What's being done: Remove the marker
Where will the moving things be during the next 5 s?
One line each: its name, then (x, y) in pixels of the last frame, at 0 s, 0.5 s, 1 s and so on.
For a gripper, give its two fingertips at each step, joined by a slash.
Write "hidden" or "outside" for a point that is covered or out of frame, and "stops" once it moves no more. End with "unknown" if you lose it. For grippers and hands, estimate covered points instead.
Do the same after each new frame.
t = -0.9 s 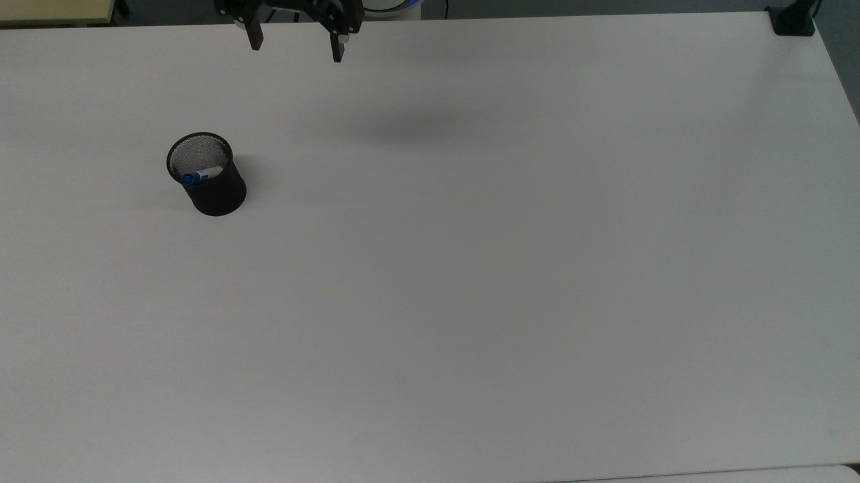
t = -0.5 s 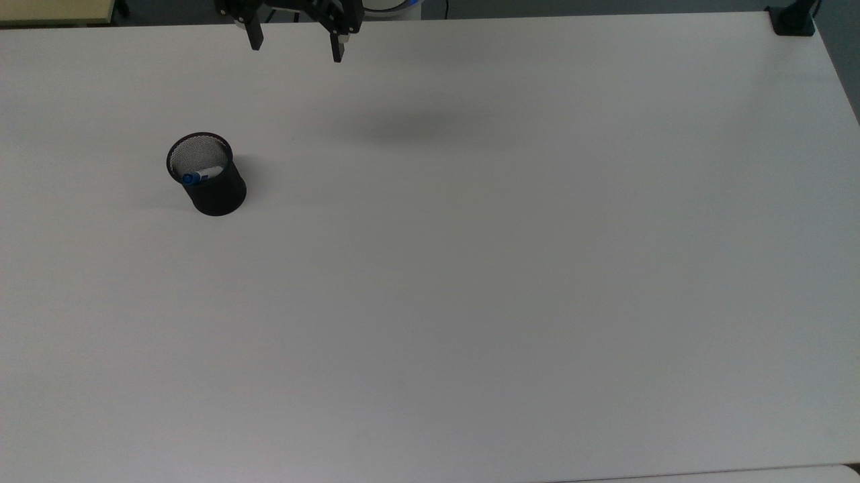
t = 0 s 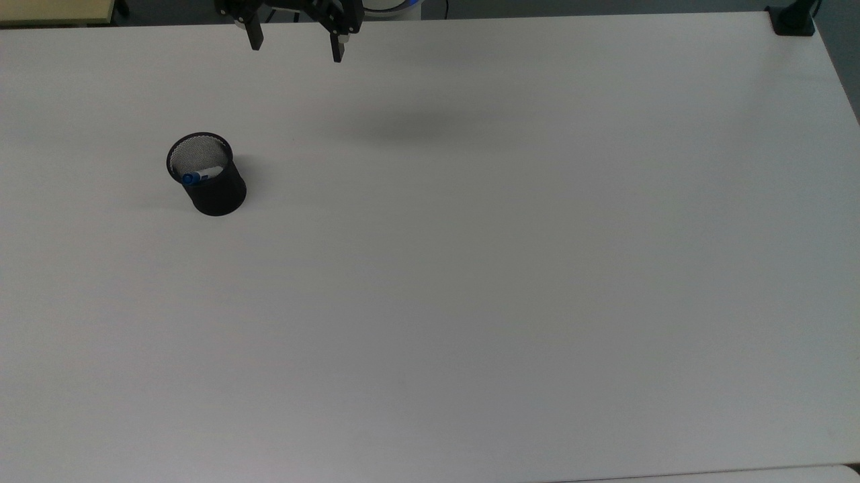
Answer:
white marker with blue cap: (208, 174) (208, 174) (208, 174) (208, 174) (208, 174) (208, 174) (207, 174) (203, 173) (174, 116) (225, 72) (290, 107)
gripper: (262, 49)/(336, 61) (262, 49)/(336, 61) (219, 45)/(295, 48) (157, 73)/(234, 80) (160, 145)/(230, 152) (161, 176)/(227, 182) (178, 189)/(207, 192) (181, 187)/(193, 188) (151, 131)/(165, 133) (219, 90)/(233, 91) (296, 146)/(308, 146)

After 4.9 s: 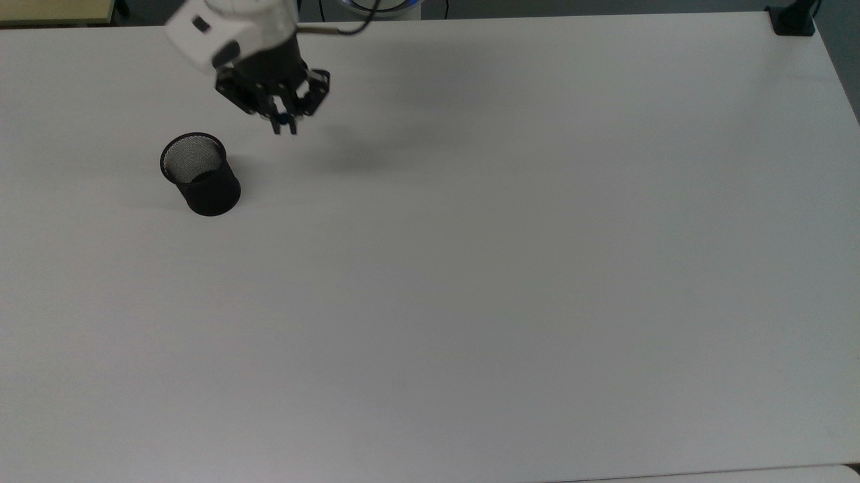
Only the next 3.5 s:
white marker with blue cap: (278, 95) (322, 138) (338, 165) (348, 185) (354, 188) stops
gripper: (280, 132)/(293, 133) (323, 176)/(335, 176) (329, 208)/(340, 209) (342, 229)/(354, 229) (317, 226)/(369, 228) (287, 166)/(353, 173) (272, 74)/(344, 85) (269, 34)/(342, 45)

